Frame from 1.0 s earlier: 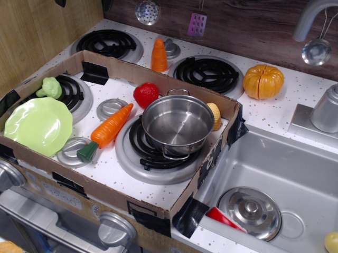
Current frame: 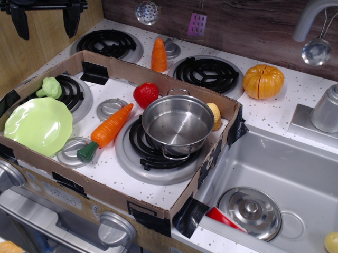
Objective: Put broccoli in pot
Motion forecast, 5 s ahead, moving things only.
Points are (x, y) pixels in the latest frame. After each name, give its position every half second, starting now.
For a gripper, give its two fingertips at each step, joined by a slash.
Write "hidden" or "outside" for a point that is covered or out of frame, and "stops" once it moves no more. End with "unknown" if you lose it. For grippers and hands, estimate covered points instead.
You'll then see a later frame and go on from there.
green toy broccoli: (50, 88) (50, 88) (50, 88) (50, 88) (50, 88) (50, 88) (51, 85) (58, 57) (64, 28) (101, 46) (138, 63)
black robot gripper: (25, 40)/(71, 37) (25, 58)/(67, 55) (31, 72)/(70, 64) (36, 83)/(72, 73) (41, 98)/(75, 86) (43, 100)/(74, 89) (44, 96)/(67, 90) (50, 66)/(75, 60) (55, 36)/(83, 31) (92, 55)/(120, 48) (128, 74)/(157, 65)

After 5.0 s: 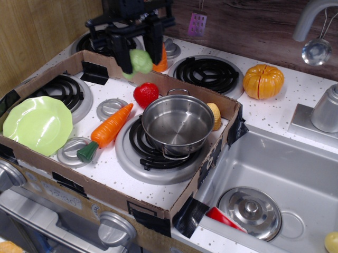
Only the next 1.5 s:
green toy broccoli: (138, 63) (165, 65) (181, 63) (198, 123)
black robot gripper: (128, 74)/(157, 65) (153, 76)/(184, 71) (168, 75)/(200, 70) (158, 76)/(205, 72)

